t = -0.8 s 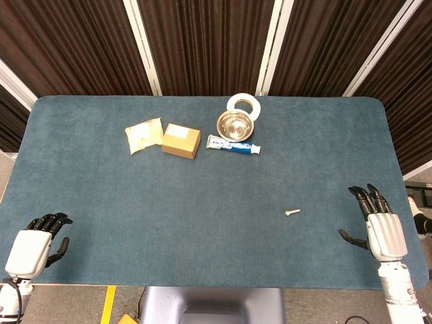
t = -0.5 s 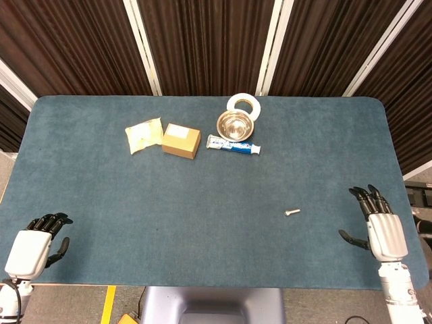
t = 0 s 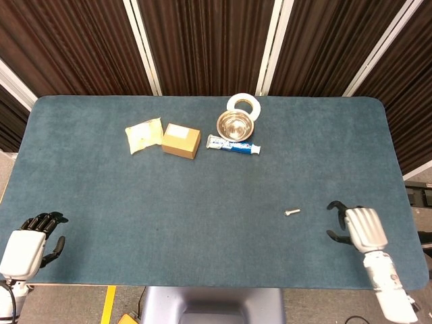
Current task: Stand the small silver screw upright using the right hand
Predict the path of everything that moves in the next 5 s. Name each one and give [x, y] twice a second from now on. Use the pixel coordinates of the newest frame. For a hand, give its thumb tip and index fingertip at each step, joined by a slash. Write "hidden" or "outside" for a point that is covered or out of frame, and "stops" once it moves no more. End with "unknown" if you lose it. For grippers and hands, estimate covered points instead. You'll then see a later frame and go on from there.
small silver screw: [292, 212] [292, 212] [292, 212] [292, 211] [291, 210] [291, 212] [294, 211] [297, 210] [300, 208] [300, 205] hidden
right robot hand: [327, 232]/[328, 208] [304, 221]/[301, 209] [298, 217]/[295, 208] [297, 215]/[295, 207] [296, 214]/[294, 208] [295, 215]/[294, 209] [299, 214]/[297, 208] [302, 213]/[300, 206] [304, 210]/[302, 204] [302, 206]/[298, 199] [297, 203]/[291, 195]

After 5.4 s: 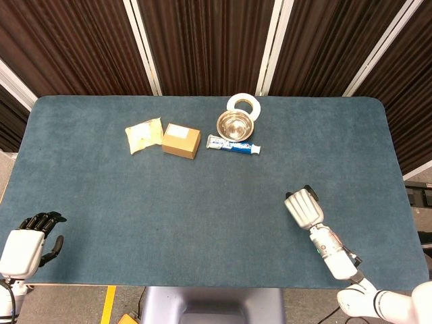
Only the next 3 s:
right robot hand: [294, 205]/[288, 198] [293, 205]/[288, 198] [292, 206]/[286, 198] [294, 208]/[287, 195] [305, 215]/[298, 190] [327, 226]/[327, 187] [344, 233]/[352, 188]

